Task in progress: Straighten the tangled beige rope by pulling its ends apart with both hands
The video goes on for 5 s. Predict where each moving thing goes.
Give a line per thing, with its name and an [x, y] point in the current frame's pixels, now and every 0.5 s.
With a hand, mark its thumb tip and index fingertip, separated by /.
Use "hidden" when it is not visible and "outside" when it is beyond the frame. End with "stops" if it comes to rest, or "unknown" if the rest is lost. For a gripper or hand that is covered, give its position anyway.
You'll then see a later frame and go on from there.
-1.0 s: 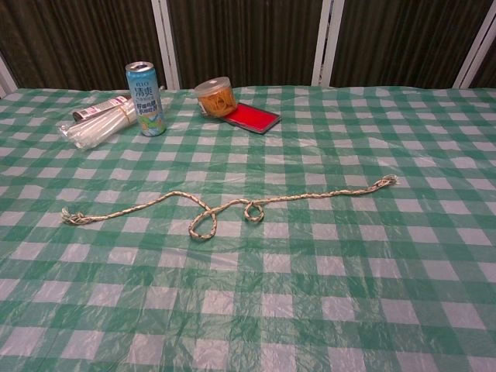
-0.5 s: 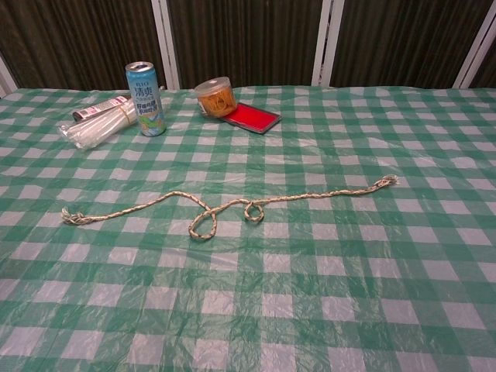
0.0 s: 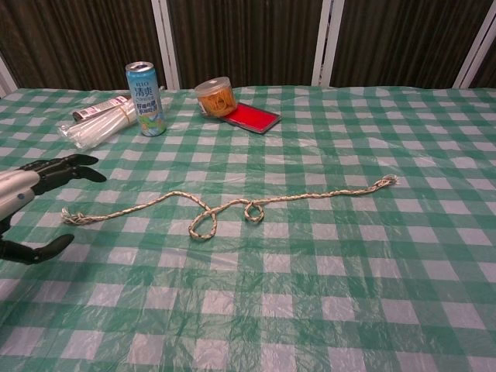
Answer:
left robot hand: [72, 237]/[105, 180] [90, 218]/[103, 200] [91, 222]/[100, 210] [91, 223]/[94, 215] [88, 223]/[90, 215] [79, 220]/[80, 212] [67, 210]/[67, 204] [66, 209]/[66, 202] stops
right robot hand: outside outside outside outside outside [479, 205]/[426, 153] [415, 188]/[385, 164] [387, 192]/[373, 178] [375, 192]/[367, 183] [370, 192]/[366, 187] [374, 192]/[369, 187]

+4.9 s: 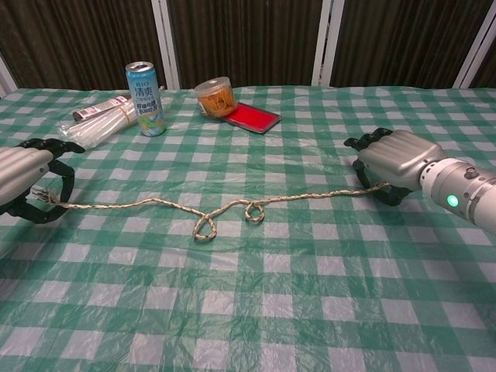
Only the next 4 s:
beige braided rope: [224, 206] [223, 206] [227, 203] [240, 196] [257, 187] [268, 198] [275, 204] [282, 202] [282, 202]
left robot hand: [64, 207]/[64, 201] [63, 205]/[62, 199] [56, 202]/[56, 196] [29, 190]/[28, 184] [19, 197]/[17, 191] [27, 210]/[26, 203] [41, 225]/[54, 205] [14, 215]/[19, 163] outside
right robot hand: [374, 193]/[368, 188] [376, 190]/[372, 185] [390, 180]/[387, 176] [441, 156]/[437, 151] outside outside outside outside outside

